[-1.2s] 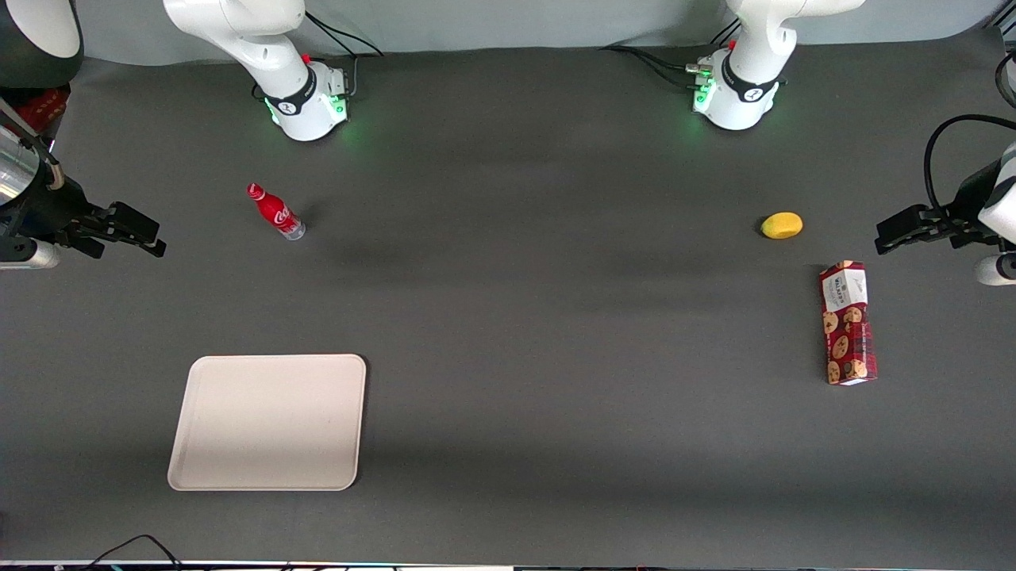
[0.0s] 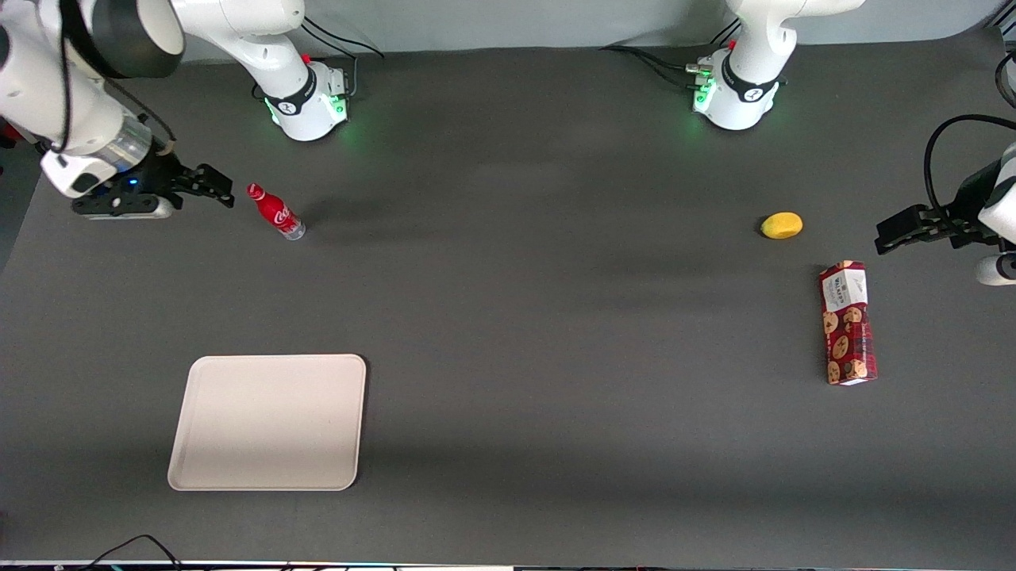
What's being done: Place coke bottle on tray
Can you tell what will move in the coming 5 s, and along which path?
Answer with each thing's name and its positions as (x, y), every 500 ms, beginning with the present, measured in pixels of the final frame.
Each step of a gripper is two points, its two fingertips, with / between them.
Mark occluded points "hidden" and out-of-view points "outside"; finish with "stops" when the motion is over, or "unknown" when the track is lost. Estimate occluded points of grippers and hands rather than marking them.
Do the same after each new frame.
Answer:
red coke bottle: (276, 213) (276, 213) (276, 213) (276, 213) (279, 213) (279, 214) (258, 220) (203, 250) (146, 309) (146, 377) (171, 417)
gripper: (181, 206)/(229, 205) (224, 202)/(266, 200) (240, 201)/(280, 199) (245, 200)/(285, 198) (256, 201)/(283, 200) (261, 201)/(278, 201) (246, 204)/(264, 203) (172, 228)/(194, 225) (104, 297)/(129, 290) (118, 376)/(142, 367) (145, 414)/(166, 404)

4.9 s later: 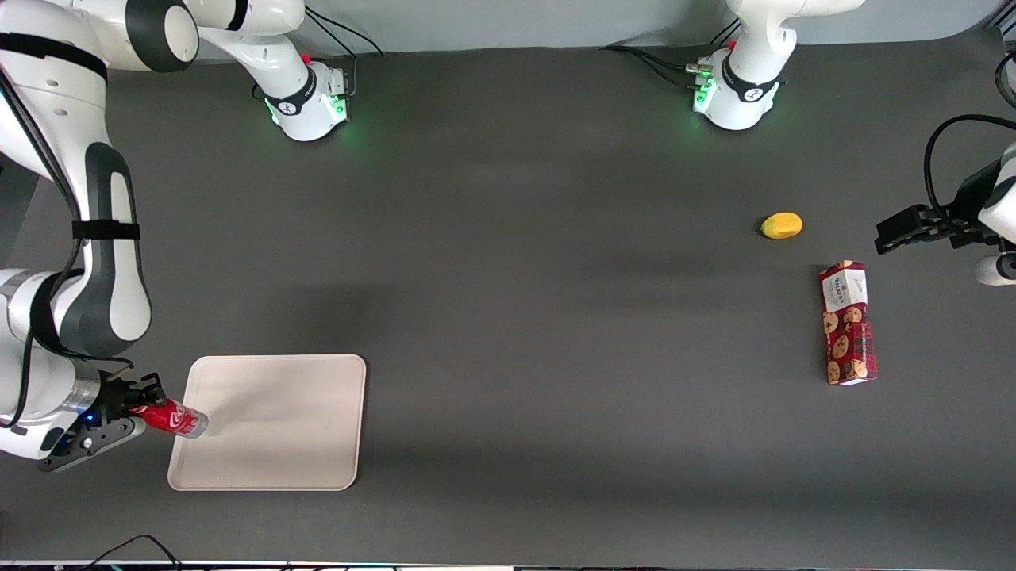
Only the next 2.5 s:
gripper: (141, 414)/(162, 404) (149, 413)/(169, 404) (129, 421)/(173, 402) (93, 384)/(147, 377) (72, 287)/(127, 285) (115, 237)/(170, 235)

